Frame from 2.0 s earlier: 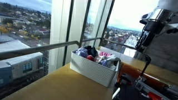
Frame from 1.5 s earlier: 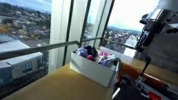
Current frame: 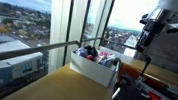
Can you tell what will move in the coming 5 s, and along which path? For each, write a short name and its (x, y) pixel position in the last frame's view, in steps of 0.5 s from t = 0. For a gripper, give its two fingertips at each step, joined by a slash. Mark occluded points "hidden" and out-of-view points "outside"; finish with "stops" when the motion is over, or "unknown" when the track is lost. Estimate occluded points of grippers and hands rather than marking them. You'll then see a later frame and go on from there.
purple checkered garment: (88, 56) (88, 56) (88, 56) (88, 56) (88, 56) (88, 56) (88, 56) (89, 56) (89, 57) (89, 57) (95, 51)
pale peach garment: (97, 59) (97, 59) (97, 59) (97, 59) (97, 59) (97, 59) (97, 59) (98, 60) (98, 61) (98, 60) (97, 50)
cream knit sweater: (111, 61) (111, 61) (111, 61) (111, 61) (111, 61) (111, 61) (111, 61) (111, 62) (112, 63) (112, 61) (113, 53)
gripper: (138, 49)/(140, 52) (138, 49)/(140, 52) (138, 49)/(140, 52) (138, 49)/(139, 51) (125, 36)/(124, 37) (108, 44)/(105, 46) (101, 54)/(98, 58) (104, 61)/(101, 66) (104, 67)/(102, 71) (104, 65)/(103, 66) (106, 51)/(106, 51)

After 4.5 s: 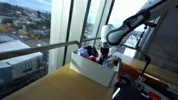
purple checkered garment: (89, 57) (96, 51) (102, 44) (100, 33) (104, 41) (44, 58) (39, 86) (59, 94) hidden hidden (21, 60)
pale peach garment: (98, 59) (97, 49) (96, 39) (86, 25) (54, 39) (17, 48) hidden hidden hidden hidden hidden
cream knit sweater: (112, 61) (113, 52) (115, 43) (118, 26) (140, 40) (115, 50) (96, 45) (90, 43) (89, 48) (68, 45) (48, 52)
dark teal garment: (92, 52) (91, 52) (90, 53) hidden hidden hidden hidden hidden hidden hidden (91, 63)
gripper: (104, 64)/(103, 65) (106, 49)/(106, 50) (109, 30)/(109, 30) outside outside outside outside outside outside outside (35, 22)/(35, 22)

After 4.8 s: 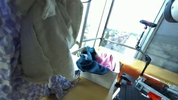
purple checkered garment: (24, 65) (26, 65) (47, 83) (65, 83) (65, 80) stops
pale peach garment: hidden hidden (19, 92) (31, 93) (37, 92) stops
cream knit sweater: (50, 40) (51, 67) (66, 85) (74, 90) (76, 91) stops
gripper: outside (33, 54)/(33, 54) (51, 85)/(51, 86) (68, 79)/(62, 85) (84, 53)/(78, 57) (92, 51)/(87, 54) (94, 58)/(89, 61) (95, 66)/(90, 70) (95, 68)/(91, 71) (91, 59)/(91, 59) (94, 38)/(94, 38)

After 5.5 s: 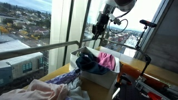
purple checkered garment: (65, 79) (65, 79) (65, 79) (65, 78) (65, 78) (65, 78) (65, 79) (65, 79) (64, 79) (64, 79) (68, 75)
dark teal garment: (90, 65) (90, 65) (90, 65) (90, 63) (90, 62) (90, 61) (91, 54) (94, 44) (89, 44) (72, 47) (59, 53)
gripper: (95, 40)/(93, 40) (95, 56)/(90, 58) (94, 58)/(89, 62) (91, 64)/(87, 68) (90, 65)/(88, 66) (92, 57)/(92, 57) (96, 43)/(96, 43) (100, 23)/(100, 23) (98, 1)/(98, 1) outside (69, 22)/(69, 22)

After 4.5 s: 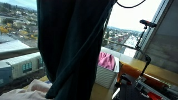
purple checkered garment: (63, 79) (68, 75) stops
dark teal garment: (73, 47) (59, 51) (59, 71) (58, 85) (61, 87) (63, 87) stops
gripper: outside (69, 19)/(69, 19) (67, 60)/(67, 60) (64, 90)/(64, 91) (73, 66)/(65, 71) (90, 48)/(82, 50) (87, 51)/(79, 53) (82, 52)/(75, 54) (83, 54)/(76, 57) (84, 56)/(77, 59) (86, 60)/(81, 62)

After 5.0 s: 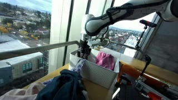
gripper: (86, 60)/(81, 62) (88, 64)/(87, 64) (90, 47)/(90, 47) (92, 36)/(92, 36) (99, 52)/(96, 53) (104, 56)/(100, 60) (106, 62)/(102, 67) (106, 68)/(102, 73) (105, 69)/(102, 72) (104, 69)/(103, 70) (102, 68)/(102, 68)

